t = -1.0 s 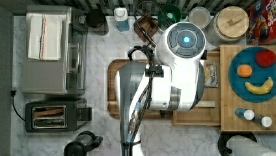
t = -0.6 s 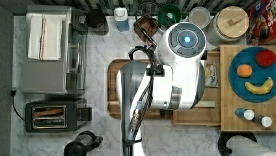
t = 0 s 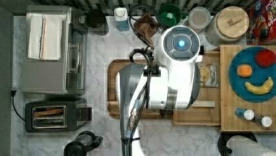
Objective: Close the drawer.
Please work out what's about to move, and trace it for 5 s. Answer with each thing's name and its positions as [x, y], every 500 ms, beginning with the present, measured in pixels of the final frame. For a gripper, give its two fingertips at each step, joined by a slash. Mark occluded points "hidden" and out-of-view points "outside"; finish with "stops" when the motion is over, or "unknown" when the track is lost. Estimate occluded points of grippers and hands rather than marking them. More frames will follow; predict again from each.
wooden drawer: [197, 88] [197, 88] [197, 88] [197, 88] [197, 88] [197, 88] [197, 88] [199, 88] [210, 88] [221, 88] [235, 88]
gripper: [166, 66]/[156, 59] [168, 68]/[147, 60] [155, 70]/[140, 68] [142, 65]/[138, 65] [145, 69]/[141, 69] [153, 80]/[149, 80] [155, 84]/[152, 84] [161, 81]/[157, 82] [170, 81]/[167, 81] [187, 79]/[184, 79] [206, 78]/[203, 79]

